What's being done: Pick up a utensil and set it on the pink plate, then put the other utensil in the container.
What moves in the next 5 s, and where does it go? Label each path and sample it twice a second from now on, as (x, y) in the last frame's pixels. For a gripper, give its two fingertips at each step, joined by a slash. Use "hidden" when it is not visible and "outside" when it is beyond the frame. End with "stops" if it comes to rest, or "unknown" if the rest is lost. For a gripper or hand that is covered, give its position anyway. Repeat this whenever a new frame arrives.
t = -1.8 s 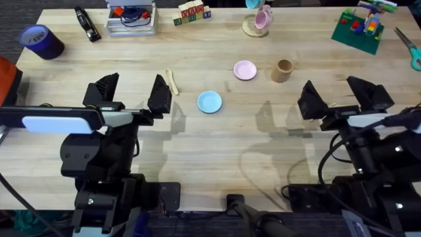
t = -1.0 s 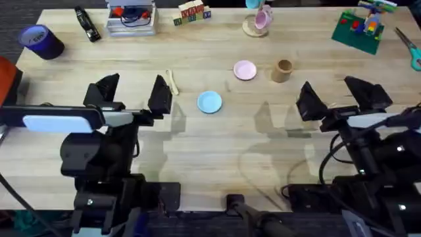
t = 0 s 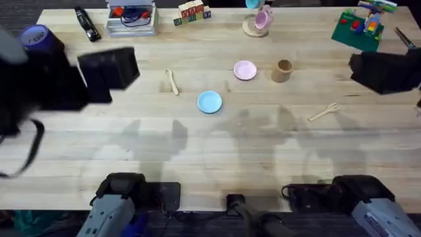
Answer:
left gripper: (62, 44)/(139, 71) (72, 21)/(141, 50) (85, 53)/(144, 55) (110, 68)/(157, 59) (132, 76)/(171, 66) (145, 81)/(179, 73) (156, 83)/(187, 76) (159, 84)/(189, 76) (160, 89)/(189, 80) stops

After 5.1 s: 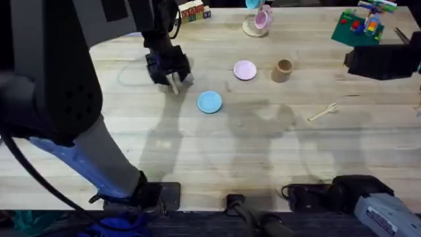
wooden spoon: (172, 82) (173, 83) (169, 61) (194, 48) (223, 46) (235, 47) (237, 54) (239, 58) (241, 62) (244, 65) (244, 68)
left gripper: (169, 86)/(182, 82) (171, 86)/(178, 84) (167, 62)/(173, 61) (192, 48)/(198, 49) (221, 46)/(227, 47) (232, 46)/(238, 48) (235, 53)/(240, 55) (237, 57)/(242, 59) (239, 61)/(245, 63) (242, 65)/(247, 67) (242, 67)/(247, 68)

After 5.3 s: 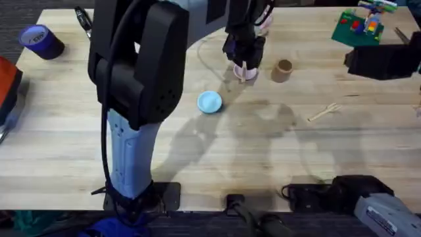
left gripper: (241, 68)/(247, 69) (236, 65)/(254, 71) (229, 59)/(260, 68) (221, 56)/(254, 69) (210, 44)/(248, 60) (210, 38)/(250, 57) (220, 40)/(255, 63) (226, 58)/(257, 78) (231, 77)/(261, 97) (237, 80)/(266, 101) (239, 80)/(268, 99)

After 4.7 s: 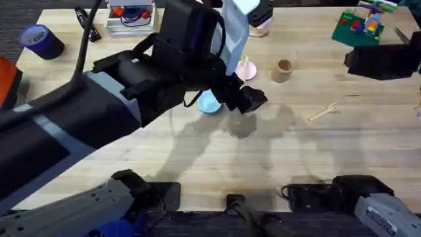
right gripper: (345, 63)/(403, 59) (345, 63)/(403, 59) (345, 63)/(403, 59) (354, 68)/(402, 87) (362, 84)/(402, 120) (354, 94)/(394, 130) (340, 97)/(376, 129) (326, 99)/(352, 128) (319, 99)/(341, 126) (317, 98)/(339, 124) (314, 99)/(335, 125)

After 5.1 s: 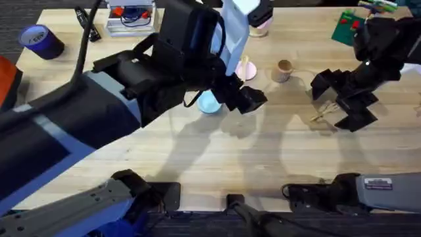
wooden fork: (325, 112) (325, 112) (325, 111) (324, 111) (324, 110) (326, 83) (328, 56) (312, 40) (307, 33) (295, 32) (292, 34)
right gripper: (314, 99)/(334, 125) (312, 101)/(332, 125) (316, 104)/(330, 121) (319, 106)/(327, 116) (323, 108)/(325, 112) (323, 81)/(327, 84) (324, 54)/(329, 56) (308, 38)/(312, 41) (303, 32)/(307, 34) (291, 33)/(295, 34) (289, 34)/(292, 35)

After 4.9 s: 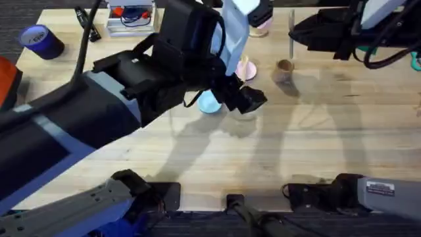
wooden fork: (291, 34) (293, 34) (298, 30) (301, 28) (300, 27) (298, 28) (294, 32) (292, 38) (290, 42) (287, 46) (287, 48)
right gripper: (288, 34)/(291, 35) (290, 34)/(293, 35) (295, 30)/(298, 31) (298, 28)/(301, 29) (297, 27)/(300, 29) (295, 28)/(299, 30) (292, 33)/(295, 35) (290, 37)/(292, 39) (288, 42)/(290, 43) (285, 46)/(288, 48) (285, 47)/(287, 49)

